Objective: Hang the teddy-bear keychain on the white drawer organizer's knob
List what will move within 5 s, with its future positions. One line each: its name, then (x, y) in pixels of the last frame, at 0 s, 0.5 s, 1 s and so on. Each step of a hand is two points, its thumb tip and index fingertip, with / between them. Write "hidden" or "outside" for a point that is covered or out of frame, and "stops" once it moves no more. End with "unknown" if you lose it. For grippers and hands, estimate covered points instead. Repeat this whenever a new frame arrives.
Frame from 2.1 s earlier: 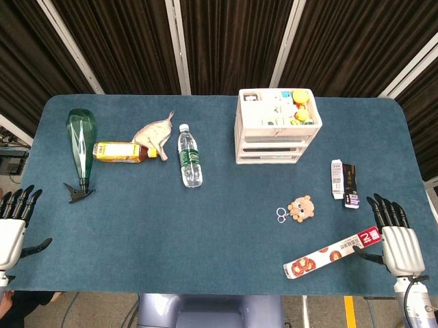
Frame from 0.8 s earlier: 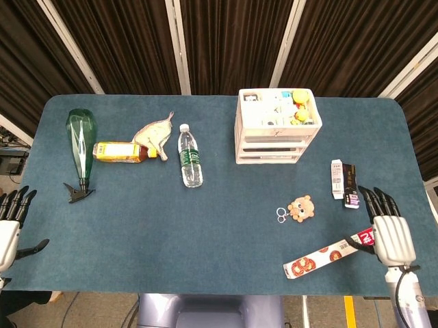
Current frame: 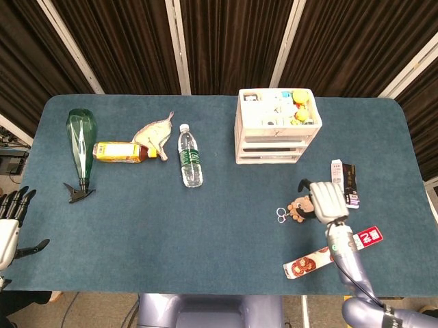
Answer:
teddy-bear keychain: (299, 209) (299, 209) (299, 209) (299, 209) (299, 209) (299, 209) (299, 209) (298, 208) hidden (271, 192) (277, 174)
right robot hand: (296, 209)/(299, 191) (283, 215)/(286, 203) (281, 218)/(285, 210) (281, 219)/(284, 213) (279, 219)/(280, 213) (279, 218)/(281, 212) (281, 217)/(282, 211) (280, 215)/(281, 211) (275, 206)/(277, 202) (279, 185)/(281, 181) (284, 164)/(287, 160)

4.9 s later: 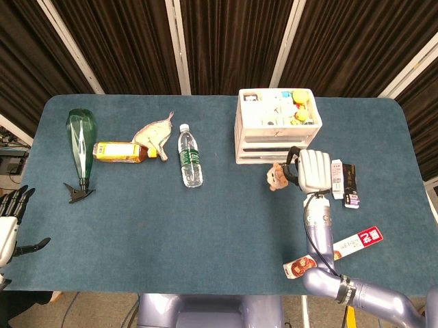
teddy-bear keychain: (277, 176) (277, 164) (276, 152) (272, 147) (269, 148) (265, 148) (266, 145) (275, 151) (276, 155) (269, 154) (272, 154)
right robot hand: (284, 166)/(287, 163) (284, 154)/(287, 151) (282, 142)/(286, 140) (278, 134)/(282, 132) (275, 134)/(278, 131) (272, 133)/(275, 130) (272, 129)/(275, 127) (282, 138)/(286, 135) (285, 154)/(291, 138) (286, 181)/(301, 138) (310, 203)/(328, 153)

